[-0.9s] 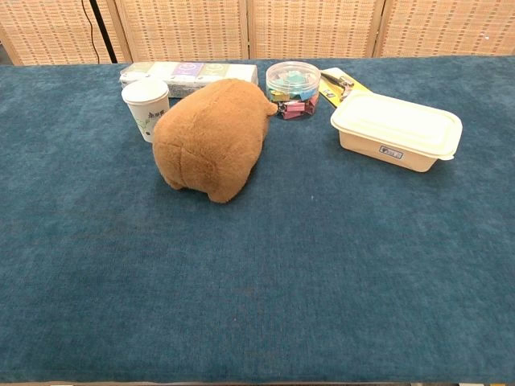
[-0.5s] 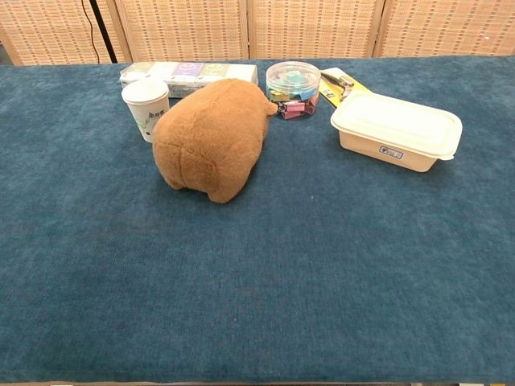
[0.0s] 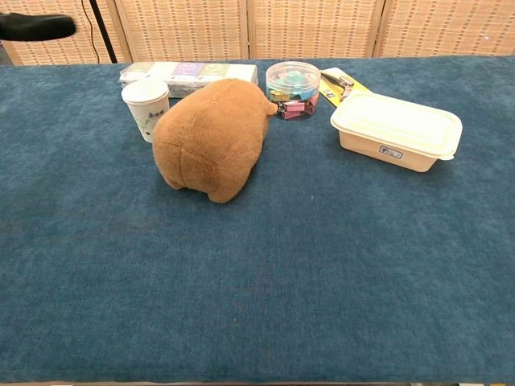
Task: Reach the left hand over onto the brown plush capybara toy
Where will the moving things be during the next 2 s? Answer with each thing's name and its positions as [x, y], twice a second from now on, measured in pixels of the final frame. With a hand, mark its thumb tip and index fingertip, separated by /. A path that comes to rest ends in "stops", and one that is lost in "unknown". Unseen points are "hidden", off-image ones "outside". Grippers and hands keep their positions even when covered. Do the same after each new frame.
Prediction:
five-fingered robot hand: [74, 27]/[68, 0] [219, 73]/[215, 22] [264, 108]/[257, 53] [280, 127]/[271, 68] [285, 129]/[274, 74]

